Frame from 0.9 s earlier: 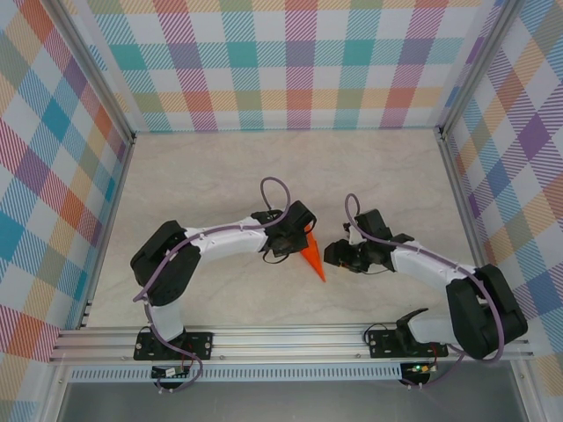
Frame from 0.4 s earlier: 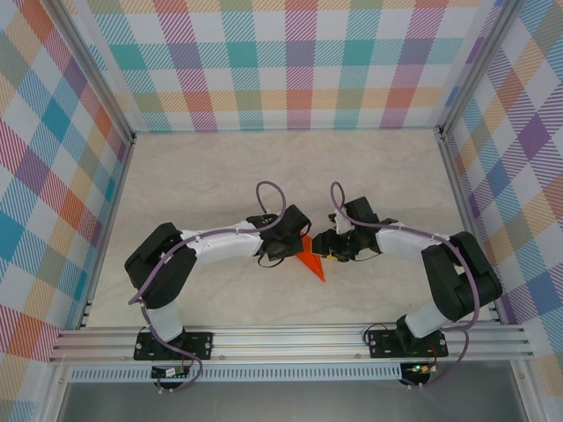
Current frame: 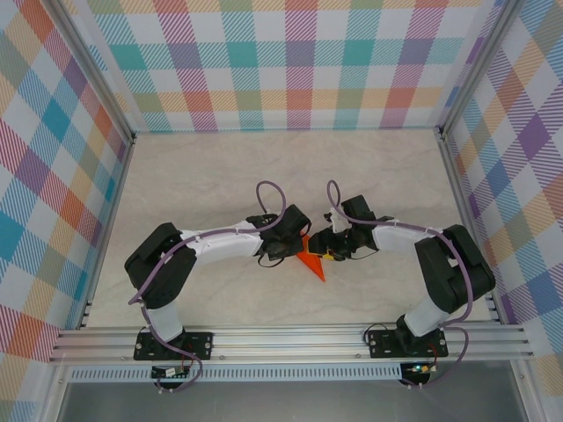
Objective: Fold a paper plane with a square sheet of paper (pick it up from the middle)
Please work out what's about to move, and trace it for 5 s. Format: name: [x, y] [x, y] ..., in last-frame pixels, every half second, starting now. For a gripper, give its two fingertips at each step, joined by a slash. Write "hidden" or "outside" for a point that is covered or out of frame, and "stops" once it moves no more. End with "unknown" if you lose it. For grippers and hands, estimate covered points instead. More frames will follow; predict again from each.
orange paper plane: [307, 249] [307, 249] [308, 249] [309, 249] [310, 247] [315, 240] [313, 236] stops
robot's left gripper: [291, 247]/[291, 247] [291, 247]/[292, 247] [293, 246]/[293, 246] [293, 247]/[293, 247] [293, 245]/[296, 245] [282, 239]/[297, 236] [252, 245]/[269, 238] [249, 247]/[266, 239] [249, 248]/[267, 240] [245, 247]/[265, 239] [207, 237]/[239, 228]
robot's right gripper: [307, 251]/[317, 255] [305, 254]/[314, 257] [308, 260]/[315, 260] [310, 261]/[314, 261] [312, 261]/[313, 261] [321, 254]/[322, 253] [316, 242]/[318, 242] [312, 246]/[316, 246] [311, 246]/[317, 246] [320, 225]/[335, 225] [378, 206]/[414, 211]

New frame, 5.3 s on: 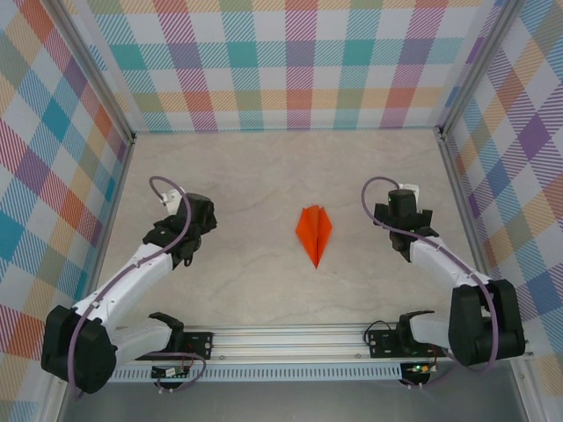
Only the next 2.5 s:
robot's left gripper: [170, 223]/[202, 212] [166, 225]/[197, 219] [178, 214]/[208, 211] stops
robot's right gripper: [386, 209]/[418, 213] [372, 209]/[401, 209] [373, 204]/[403, 205] stops

